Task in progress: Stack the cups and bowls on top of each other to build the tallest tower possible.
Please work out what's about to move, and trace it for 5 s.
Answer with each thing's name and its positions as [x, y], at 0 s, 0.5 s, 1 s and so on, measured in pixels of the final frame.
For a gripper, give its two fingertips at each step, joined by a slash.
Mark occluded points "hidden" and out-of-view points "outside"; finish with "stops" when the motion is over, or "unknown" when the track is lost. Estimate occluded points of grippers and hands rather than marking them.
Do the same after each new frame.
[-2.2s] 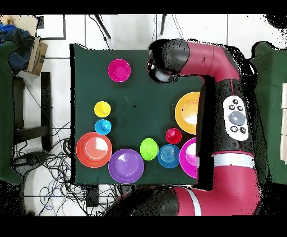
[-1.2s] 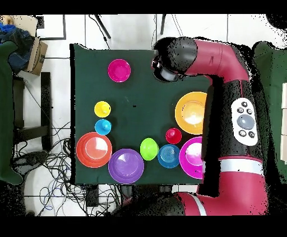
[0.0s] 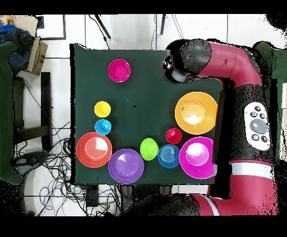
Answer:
gripper: [173, 68]/[182, 73] [173, 69]/[182, 73] [173, 69]/[182, 74] [174, 71]/[182, 76] [177, 74]/[186, 79] [180, 75]/[188, 80] [183, 78]/[192, 82] [183, 79]/[193, 82] [181, 79]/[191, 82] stops

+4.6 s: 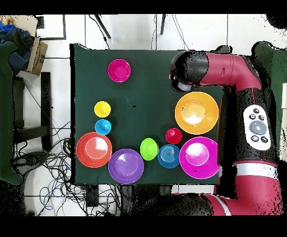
gripper: [181, 78]/[190, 81] [181, 78]/[190, 81] [180, 78]/[190, 81] [178, 78]/[187, 81] [176, 78]/[186, 80] [176, 77]/[186, 80] [176, 75]/[186, 78] [176, 74]/[185, 77] [176, 74]/[185, 77] [175, 75]/[184, 78] [173, 74]/[182, 77]

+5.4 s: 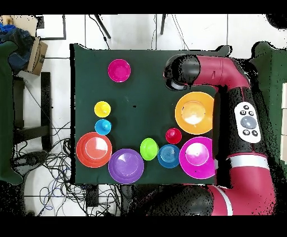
gripper: [174, 73]/[183, 76] [174, 76]/[183, 78] [172, 78]/[181, 81] [171, 80]/[179, 83] [171, 80]/[179, 83] [170, 87]/[179, 90] [171, 92]/[180, 95] [171, 92]/[179, 95] [170, 93]/[178, 95] [168, 94]/[176, 96] [166, 96]/[174, 99]

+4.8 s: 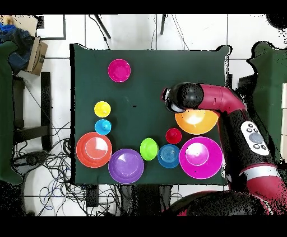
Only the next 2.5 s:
gripper: [167, 95]/[175, 98] [166, 95]/[174, 98] [165, 96]/[173, 99] [167, 100]/[175, 103] [166, 101]/[174, 104] [169, 102]/[177, 105]

